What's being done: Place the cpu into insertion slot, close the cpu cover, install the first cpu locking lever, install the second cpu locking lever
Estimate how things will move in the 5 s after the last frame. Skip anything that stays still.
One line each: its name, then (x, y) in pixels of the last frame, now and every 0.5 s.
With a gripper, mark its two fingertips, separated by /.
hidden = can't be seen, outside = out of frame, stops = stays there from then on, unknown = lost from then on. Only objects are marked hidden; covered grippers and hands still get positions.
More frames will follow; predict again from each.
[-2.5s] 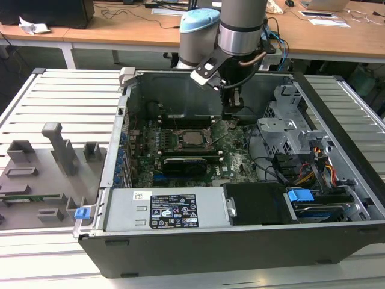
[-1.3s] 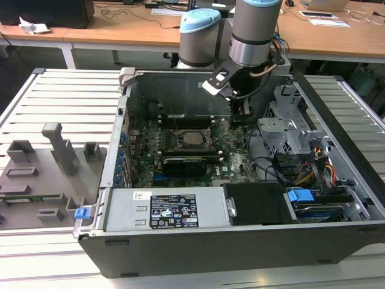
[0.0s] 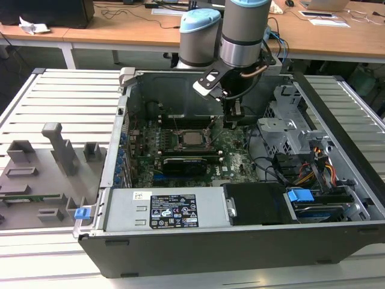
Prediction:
metal CPU socket cover: (215, 129) (214, 129) (212, 129) (212, 129) (211, 129) (210, 128) (210, 128) (209, 128) (208, 128) (205, 130) (202, 133)
gripper: (227, 127)/(227, 127) (225, 127)/(225, 127) (225, 127)/(225, 127) (224, 127)/(224, 127) (223, 127)/(223, 127) (222, 128)/(222, 127) (220, 128)/(220, 127) (219, 128)/(219, 127) (218, 128)/(218, 127) (215, 128)/(215, 127) (213, 128)/(213, 128)

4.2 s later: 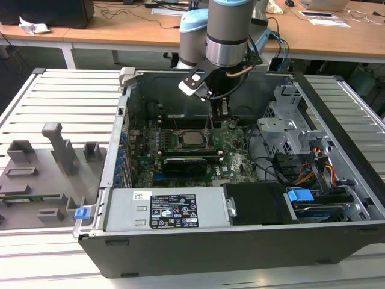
metal CPU socket cover: (208, 128) (204, 131) (201, 134) (197, 137) (194, 139) stops
gripper: (217, 128)/(217, 127) (214, 128)/(214, 127) (212, 129)/(212, 129) (204, 131)/(204, 131) (203, 131)/(203, 131) (196, 132)/(196, 132) (195, 132)/(195, 132) (194, 133)/(194, 133) (192, 133)/(192, 133) (190, 134)/(190, 133) (188, 134)/(188, 134)

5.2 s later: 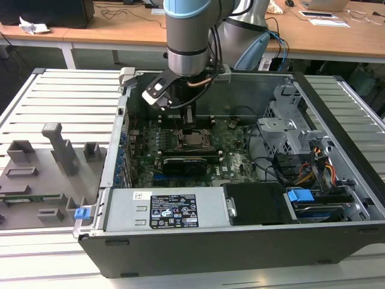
gripper: (188, 134)/(188, 134) (187, 134)/(187, 134) (186, 135)/(186, 135) (186, 137)/(186, 137) (185, 139)/(185, 139) (187, 140)/(187, 139) (188, 137)/(188, 137) (192, 137)/(192, 137) (194, 137)/(194, 137) stops

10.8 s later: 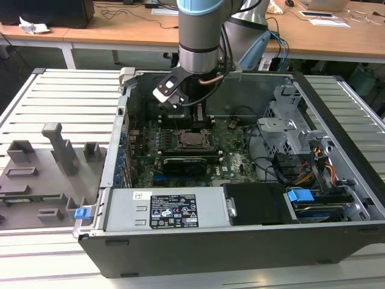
gripper: (196, 133)/(196, 132) (196, 132)/(196, 132) (196, 132)/(196, 131) (196, 130)/(196, 130) (197, 127)/(197, 127) (197, 123)/(197, 123) (196, 121)/(196, 121) stops

